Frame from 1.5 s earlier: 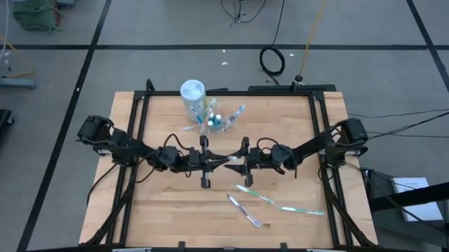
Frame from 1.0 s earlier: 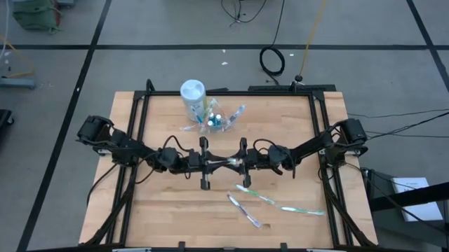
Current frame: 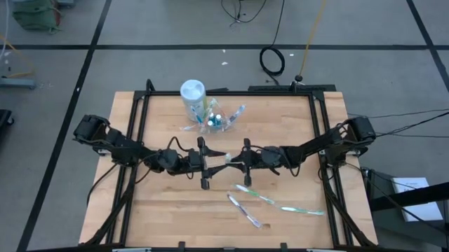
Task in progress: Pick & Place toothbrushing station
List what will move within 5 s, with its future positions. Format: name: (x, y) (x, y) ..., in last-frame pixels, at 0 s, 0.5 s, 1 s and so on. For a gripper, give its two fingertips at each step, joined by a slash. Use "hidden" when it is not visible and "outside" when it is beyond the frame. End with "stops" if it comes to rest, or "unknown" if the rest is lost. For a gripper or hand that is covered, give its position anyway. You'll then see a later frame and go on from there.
yellow wrapped toothbrush: (228, 163) (229, 162) (231, 162) (230, 160) (229, 157) (211, 128) (207, 113) stops
robot's left gripper: (227, 155)/(228, 166) (229, 149)/(230, 158) (231, 150)/(232, 157) (232, 157)/(232, 157) (230, 151)/(230, 152) (208, 121)/(208, 121) (207, 113)/(207, 113) (206, 116)/(207, 117) (198, 112)/(203, 114) (201, 115)/(206, 117) (199, 115)/(205, 119)

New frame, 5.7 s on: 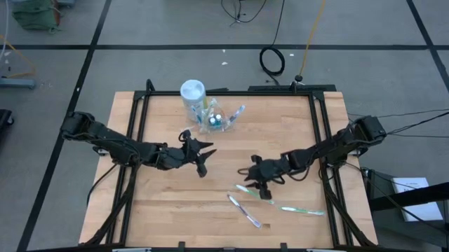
green wrapped toothbrush: (255, 194) (255, 194) (254, 195) (254, 196) (251, 190) (238, 177) (233, 170) (231, 171) (229, 169) (226, 161) (223, 151)
robot's left gripper: (214, 144)/(217, 149) (214, 144)/(216, 150) (214, 144)/(216, 150) (213, 144)/(216, 150) (213, 144)/(216, 149) (216, 146)/(219, 151) (231, 154)/(233, 159) (240, 161)/(242, 166) (238, 159)/(240, 164) (239, 161)/(239, 162) (228, 146)/(229, 146)
robot's right gripper: (245, 186)/(244, 181) (256, 199)/(256, 194) (267, 205)/(266, 200) (271, 197)/(271, 193) (266, 192)/(266, 191) (251, 170)/(251, 168) (244, 157)/(244, 156) (244, 160)/(244, 160) (242, 161)/(242, 160) (242, 162)/(242, 159) (248, 159)/(249, 155)

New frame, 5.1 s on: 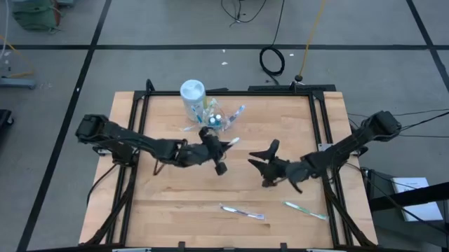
green wrapped toothbrush: (222, 149) (236, 160) (238, 157) (241, 157) (239, 142) (238, 128) (234, 117) stops
robot's left gripper: (231, 145)/(231, 145) (245, 157)/(245, 158) (246, 155)/(246, 156) (246, 155)/(246, 158) (238, 152)/(239, 155) (223, 136)/(224, 139) (222, 134)/(223, 137) (222, 134)/(223, 137) (221, 134)/(222, 137) (221, 151)/(222, 155) (233, 176)/(232, 180)
robot's right gripper: (249, 159)/(250, 153) (240, 162)/(240, 155) (236, 163)/(236, 156) (236, 159)/(236, 159) (240, 151)/(240, 151) (246, 130)/(246, 130) (237, 116)/(237, 116) (231, 121)/(231, 121) (231, 122)/(232, 120) (242, 128)/(245, 124) (255, 158)/(257, 153)

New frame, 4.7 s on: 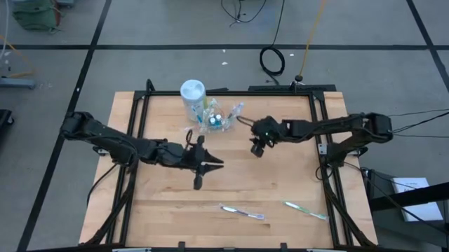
purple wrapped toothbrush: (242, 212) (242, 212) (242, 212) (242, 212) (239, 204) (235, 193) (231, 168) (229, 133) (211, 113) (206, 110) (207, 112)
robot's left gripper: (224, 162)/(224, 165) (240, 181)/(239, 188) (248, 200)/(246, 210) (248, 207)/(247, 216) (242, 208)/(240, 214) (237, 195)/(236, 195) (234, 167)/(234, 167) (230, 131)/(230, 131) (207, 112)/(207, 112) (206, 110)/(206, 110) (205, 113)/(205, 113)
robot's right gripper: (250, 138)/(252, 134) (262, 172)/(262, 167) (266, 175)/(266, 169) (267, 175)/(268, 170) (270, 175)/(270, 170) (269, 175)/(270, 170) (268, 175)/(268, 170) (264, 176)/(265, 170) (263, 171)/(263, 166) stops

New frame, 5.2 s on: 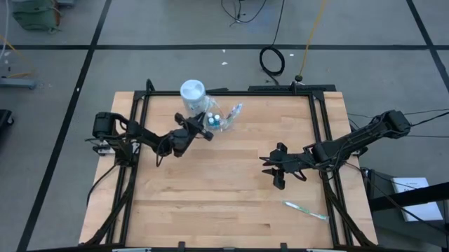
purple wrapped toothbrush: (206, 113) (203, 116) (199, 118) stops
green wrapped toothbrush: (305, 211) (305, 211) (305, 211) (305, 211) (305, 211) (305, 211) (305, 211) (305, 211) (307, 210) (290, 200) (268, 188)
robot's left gripper: (205, 113)/(205, 113) (200, 116)/(200, 116) (196, 122)/(197, 122) (202, 124)/(204, 125) (199, 123)/(204, 126) (206, 126)/(209, 132) (207, 127)/(211, 132) (207, 127)/(211, 133) (207, 128)/(211, 134) (207, 128)/(211, 134) (210, 132)/(213, 139)
robot's right gripper: (262, 171)/(263, 166) (262, 171)/(263, 166) (262, 171)/(263, 166) (262, 171)/(263, 166) (262, 171)/(263, 166) (253, 178)/(252, 172) (250, 209)/(248, 203) (302, 224)/(305, 219) (311, 215)/(314, 210) (302, 216)/(302, 215) (262, 203)/(262, 202)

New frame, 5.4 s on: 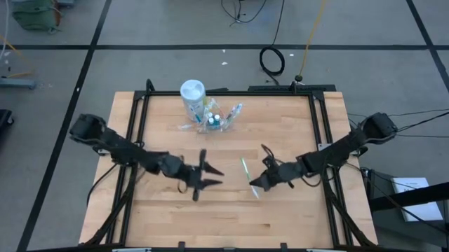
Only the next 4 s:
green wrapped toothbrush: (250, 178) (250, 181) (250, 186) (248, 188) (246, 191) (244, 179) (241, 167) (240, 161) (239, 161)
robot's left gripper: (223, 173)/(222, 181) (249, 174)/(247, 180) (253, 175)/(250, 180) (251, 177)/(251, 178) (248, 184)/(247, 185) (252, 161)/(252, 163) (248, 159)/(248, 160) (248, 161)/(247, 162) (246, 162)/(246, 164)
robot's right gripper: (250, 185)/(250, 185) (250, 185)/(250, 185) (251, 190)/(251, 190) (250, 190)/(251, 189) (256, 187)/(254, 184) (256, 188)/(254, 182) (249, 165)/(249, 160) (246, 164)/(246, 155) (242, 163)/(241, 154)

